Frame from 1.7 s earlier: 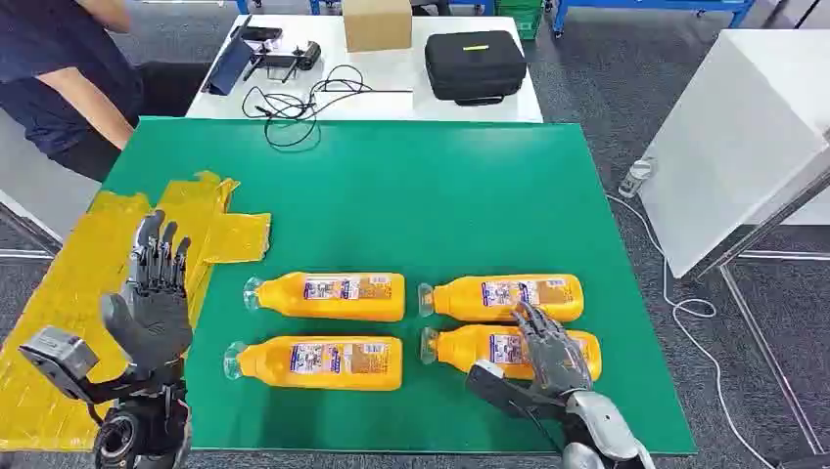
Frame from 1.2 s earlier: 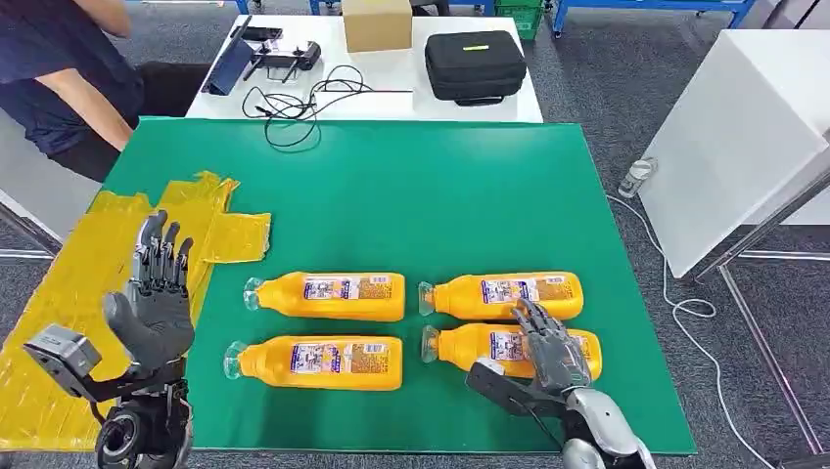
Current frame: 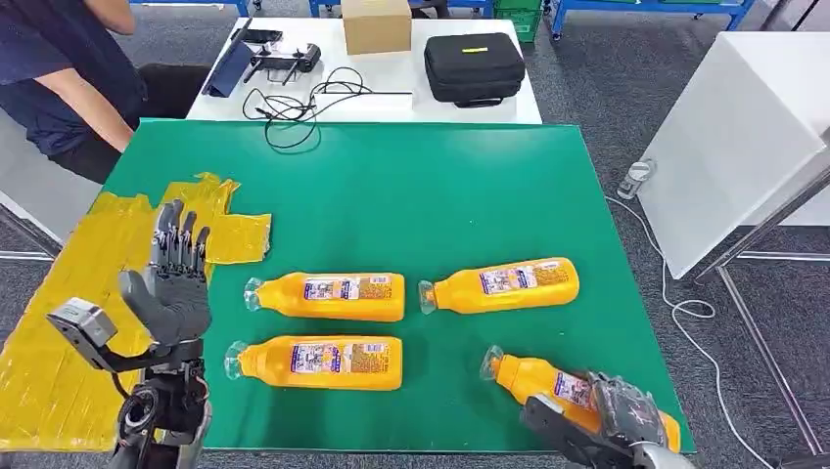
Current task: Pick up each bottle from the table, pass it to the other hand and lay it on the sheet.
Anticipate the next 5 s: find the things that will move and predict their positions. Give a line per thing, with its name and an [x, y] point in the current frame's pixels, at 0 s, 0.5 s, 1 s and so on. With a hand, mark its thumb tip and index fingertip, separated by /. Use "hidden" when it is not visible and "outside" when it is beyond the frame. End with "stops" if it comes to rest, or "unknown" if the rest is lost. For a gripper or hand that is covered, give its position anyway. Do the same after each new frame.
orange juice bottle: [584, 402] [531, 254] [477, 107] [368, 82] [333, 85] [253, 153] [220, 191] [208, 204] [198, 207] [173, 205] [138, 200]
left robot hand: [128, 275]/[170, 203] [191, 239]/[200, 162] [253, 203]/[230, 120] [304, 187]/[274, 98] [307, 181]/[277, 94] [276, 185]/[240, 102] [254, 206]/[218, 119] [242, 218]/[207, 140] [235, 221]/[200, 161] [204, 219]/[174, 166] [158, 214]/[135, 161]
right robot hand: [577, 425]/[586, 374] [524, 294]/[548, 234] [471, 162]/[511, 93] [377, 131]/[404, 68] [343, 127]/[366, 72] [281, 210]/[285, 132] [255, 251]/[253, 165] [246, 266]/[242, 177] [242, 272]/[234, 180] [278, 265]/[273, 168] [342, 249]/[342, 146]

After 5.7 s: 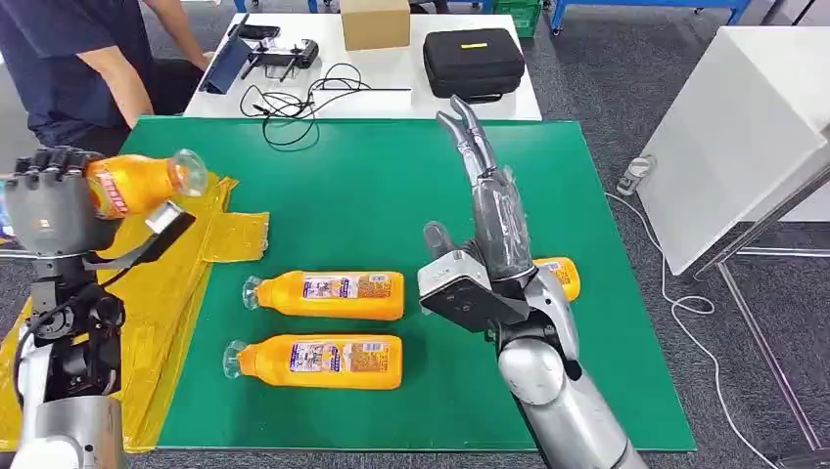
orange juice bottle: [88, 192] [114, 210] [152, 242] [188, 263] [192, 254] [190, 250] [192, 260] [194, 271] stops
orange juice bottle: [316, 361] [316, 361] [316, 361] [316, 361] [316, 361] [316, 361] [316, 360] [315, 356] [314, 350] [318, 304] [320, 236]
left robot hand: [93, 207]/[80, 153] [131, 225]/[121, 172] [179, 255]/[172, 207] [205, 281]/[197, 232] [187, 264]/[169, 216] [89, 207]/[77, 163] [30, 177]/[11, 135] [36, 157]/[14, 111] [47, 144]/[34, 99] [73, 141]/[82, 102] [132, 155]/[141, 104]
right robot hand: [432, 227]/[440, 115] [435, 230]/[437, 123] [428, 232]/[424, 131] [394, 246]/[388, 155] [354, 284]/[357, 193] [323, 333]/[330, 241] [319, 370]/[336, 293] [327, 379]/[341, 316] [336, 377]/[343, 323] [354, 338]/[357, 287] [363, 285]/[369, 229]
human hand on the right: [204, 70]/[214, 56] [200, 73]/[212, 59] [198, 76]/[210, 62] [201, 74]/[211, 62] [183, 61]/[206, 48] [158, 40]/[170, 29] outside outside outside outside outside

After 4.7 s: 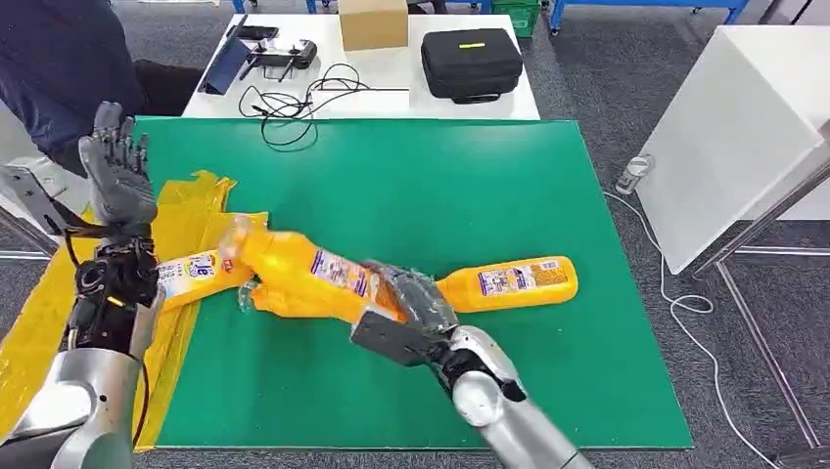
orange juice bottle: [322, 275] [319, 210] [316, 145] [266, 140] [223, 169] [222, 179] [215, 169] [202, 136] [172, 162] [228, 186] [297, 193]
left robot hand: [87, 143]/[105, 105] [161, 162]/[164, 103] [236, 182]/[224, 102] [255, 192]/[243, 100] [252, 201]/[245, 108] [254, 205]/[244, 129] [254, 192]/[224, 143] [249, 157]/[175, 136] [197, 189]/[175, 122] [226, 213]/[213, 146] [259, 238]/[254, 170]
right robot hand: [363, 315]/[367, 264] [363, 265]/[370, 205] [363, 214]/[372, 146] [324, 217]/[329, 142] [288, 247]/[293, 171] [285, 257]/[293, 182] [276, 269]/[286, 195] [253, 288]/[268, 216] [263, 281]/[270, 203] [266, 292]/[267, 205] [269, 305]/[265, 210]

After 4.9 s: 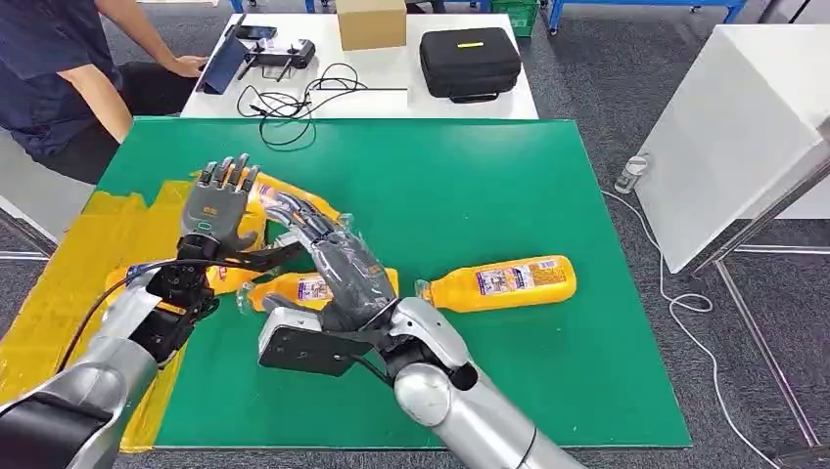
orange juice bottle: [191, 276] [191, 276] [191, 276] [191, 276] [188, 244] [180, 164] [178, 97] [197, 84] stops
orange juice bottle: [288, 207] [326, 155] [341, 139] [339, 143] [334, 148] [330, 153] [327, 157] [327, 157] [315, 161] [252, 171] [185, 131]
orange juice bottle: [322, 293] [322, 293] [322, 293] [322, 293] [321, 293] [321, 294] [320, 295] [320, 297] [316, 303] stops
left robot hand: [257, 237]/[254, 168] [229, 214]/[219, 147] [134, 158]/[130, 95] [79, 125]/[83, 63] [92, 110]/[100, 47] [94, 106]/[103, 43] [94, 103]/[105, 40] [83, 103]/[96, 38] stops
right robot hand: [268, 303]/[263, 206] [281, 309]/[285, 216] [327, 298]/[346, 218] [371, 282]/[397, 229] [372, 284]/[392, 237] [367, 292]/[381, 246] [364, 300]/[373, 255] [365, 310]/[374, 267] [364, 315]/[374, 272] [365, 310]/[379, 266] [352, 300]/[367, 253]
human hand on the left: outside outside outside [132, 123]/[130, 136] outside outside [179, 129]/[200, 148] [215, 118]/[231, 136] [275, 120]/[280, 136] [214, 145]/[223, 164] [159, 120]/[170, 139]

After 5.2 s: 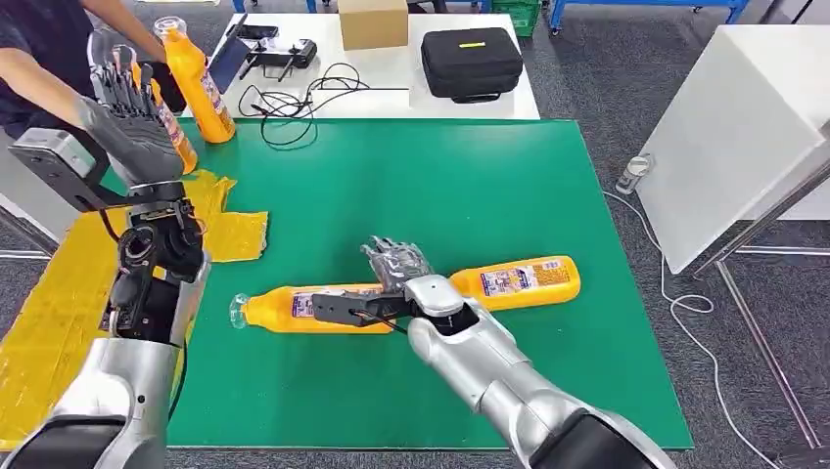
orange juice bottle: [315, 308] [315, 308] [316, 308] [318, 310] [319, 315] [327, 298] [358, 187] [364, 207] [370, 224] stops
left robot hand: [82, 101]/[97, 32] [86, 99]/[104, 27] [92, 89]/[115, 13] [81, 91]/[103, 12] [66, 102]/[88, 22] [67, 110]/[84, 32] [130, 110]/[131, 40] [174, 114]/[142, 47] [213, 112]/[152, 47] [223, 100]/[160, 31] [232, 94]/[167, 26]
right robot hand: [348, 295]/[362, 247] [339, 298]/[352, 250] [335, 319]/[346, 269] [346, 335]/[356, 286] [355, 337]/[365, 290] [369, 319]/[379, 273] [396, 215]/[415, 166] [396, 201]/[421, 147] [403, 197]/[433, 143] [424, 225]/[453, 179] [424, 243]/[447, 200]
human hand on the left: [136, 110]/[149, 130] [132, 115]/[144, 131] [117, 133]/[123, 146] outside outside outside outside outside outside outside outside

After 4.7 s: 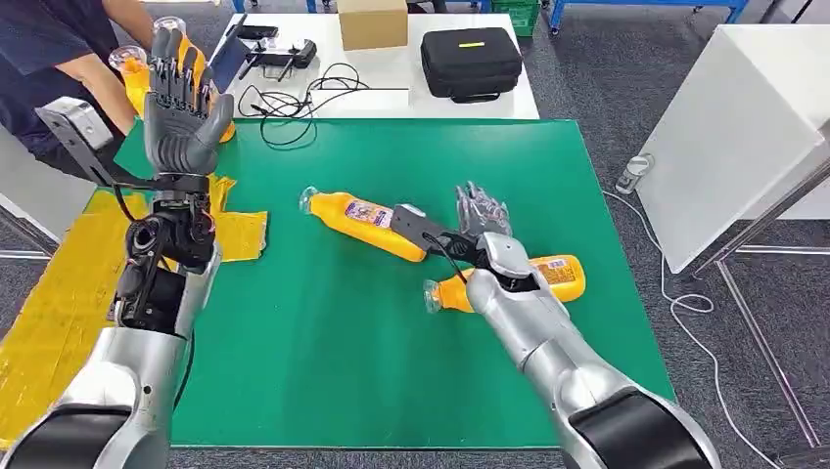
orange juice bottle: [162, 114] [162, 114] [162, 114] [162, 114] [162, 114] [162, 114] [268, 147] [326, 186] [327, 212] [283, 202] [215, 169]
orange juice bottle: [370, 224] [370, 223] [370, 223] [370, 223] [370, 223] [370, 223] [370, 223] [362, 233] [354, 256] [350, 269] [350, 276]
left robot hand: [227, 97]/[163, 27] [236, 92]/[169, 25] [236, 96]/[169, 29] [231, 105]/[165, 39] [208, 134]/[140, 69] [184, 161]/[117, 99] [186, 162]/[121, 101] [187, 160]/[122, 97] [194, 150]/[128, 86] [202, 137]/[136, 72] [211, 124]/[145, 58]
right robot hand: [428, 232]/[458, 188] [421, 250]/[440, 207] [405, 246]/[423, 199] [388, 240]/[405, 185] [367, 226]/[383, 153] [412, 253]/[419, 167] [431, 259]/[452, 171] [429, 273]/[467, 191] [441, 263]/[475, 188] [421, 248]/[444, 173] [378, 233]/[387, 154]
human hand on the left: outside outside outside outside [175, 117]/[193, 135] [137, 83]/[152, 75] [216, 131]/[227, 139] [271, 168]/[277, 183] [275, 193]/[277, 210] [230, 184]/[231, 202] [157, 154]/[161, 172]

